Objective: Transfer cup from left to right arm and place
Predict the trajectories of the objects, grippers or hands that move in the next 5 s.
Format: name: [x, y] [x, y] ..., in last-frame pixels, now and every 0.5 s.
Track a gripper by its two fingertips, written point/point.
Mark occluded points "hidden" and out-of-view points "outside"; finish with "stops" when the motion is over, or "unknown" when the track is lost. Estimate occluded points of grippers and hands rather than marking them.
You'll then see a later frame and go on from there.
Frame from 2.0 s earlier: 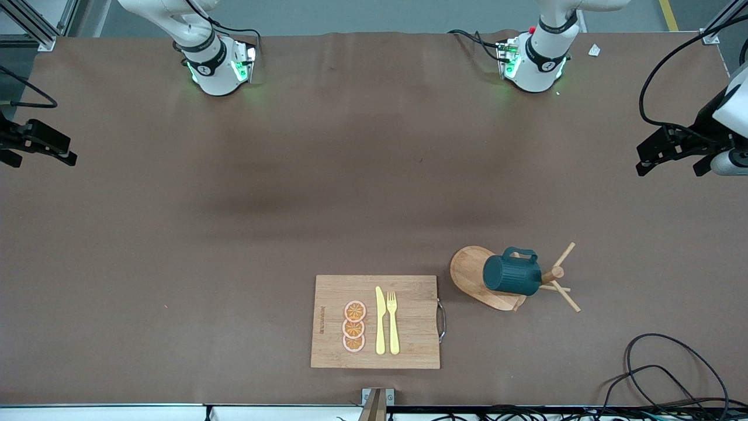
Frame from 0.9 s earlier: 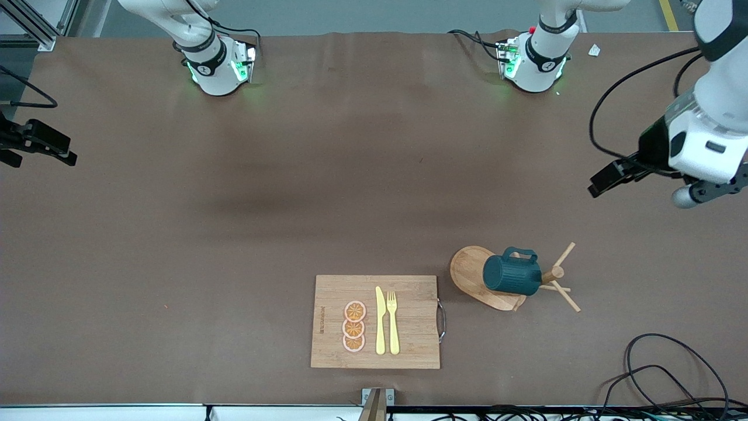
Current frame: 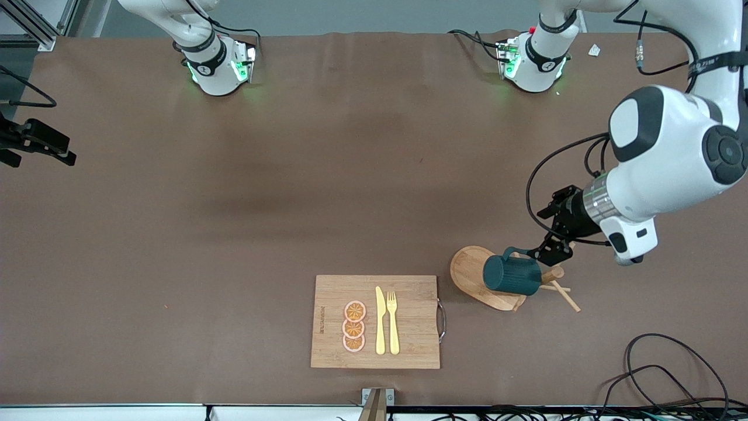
dark teal cup: [512, 272] [512, 272] [511, 269] [508, 268] [504, 265] [475, 251] [446, 236] [417, 222] [390, 208] [362, 194] [347, 185]
robot's left gripper: [531, 255]/[539, 218] [519, 271]/[526, 235] [513, 282]/[519, 246] [505, 285]/[510, 251] [501, 284]/[507, 254] [493, 285]/[499, 255] [459, 269]/[467, 238] [393, 224]/[413, 201] [351, 194]/[379, 180] [331, 181]/[361, 173] [333, 186]/[361, 181]

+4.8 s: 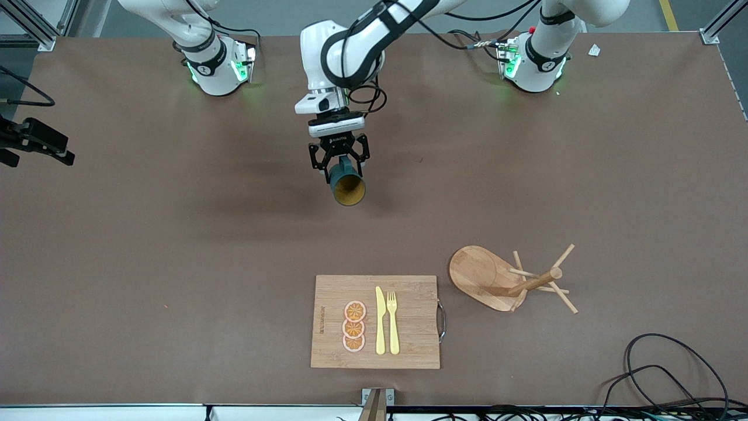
robot's left gripper: [330, 182]/[358, 176] [339, 188]/[365, 184] [341, 182]/[365, 178] [338, 179]/[366, 173] [331, 163]/[360, 155] [331, 144]/[363, 132] [364, 161]/[403, 150] [407, 185]/[449, 176] [498, 202]/[544, 197] [589, 189]/[639, 188] [651, 154]/[707, 155]
robot's right gripper: [19, 162]/[71, 161] [19, 162]/[70, 161] [19, 162]/[70, 161] [19, 162]/[71, 161] [19, 162]/[71, 161] [19, 162]/[71, 161] [21, 162]/[73, 160] [22, 162]/[74, 160] [31, 160]/[82, 157] [38, 160]/[89, 156] [55, 158]/[105, 154]

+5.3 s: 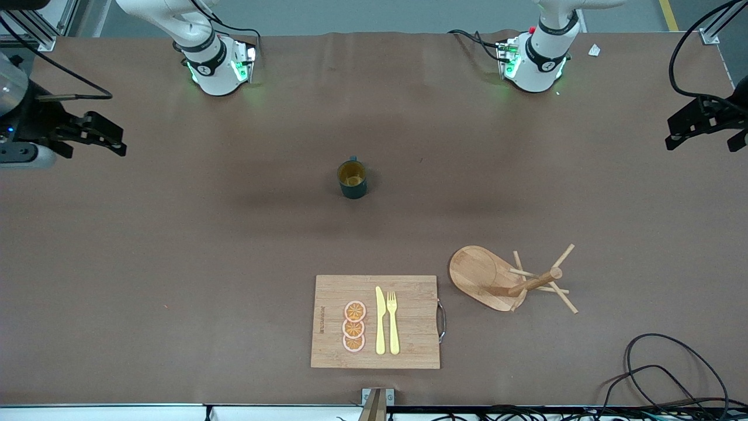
robot's left gripper: [670, 146]/[728, 147] [670, 140]/[728, 142] [647, 144]/[701, 145] [649, 153]/[703, 155] [645, 159]/[698, 162] [648, 161]/[701, 164] [661, 162]/[714, 166] [663, 163]/[714, 167] stops
robot's right gripper: [73, 153]/[123, 151] [180, 165]/[224, 165] [271, 175]/[308, 177] [314, 191]/[345, 193] [319, 194]/[348, 196] [310, 186]/[341, 190] [321, 173]/[352, 176] [321, 173]/[352, 176] [328, 179]/[347, 180] [339, 181]/[340, 181] [334, 185]/[335, 185]

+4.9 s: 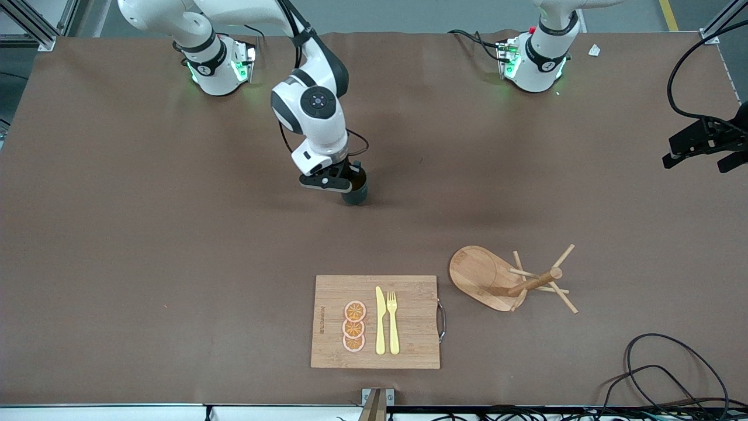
dark teal cup: [353, 186] [278, 201] [210, 209] [159, 211] [164, 215] stops
robot's right gripper: [339, 183]/[340, 184] [257, 202]/[258, 202] [187, 216]/[189, 216] [136, 218]/[138, 218] [149, 221]/[150, 221] [150, 222]/[151, 221] [149, 224]/[153, 222] [132, 227]/[159, 218] [95, 205]/[130, 192] [40, 160]/[82, 149] [28, 133]/[79, 130]

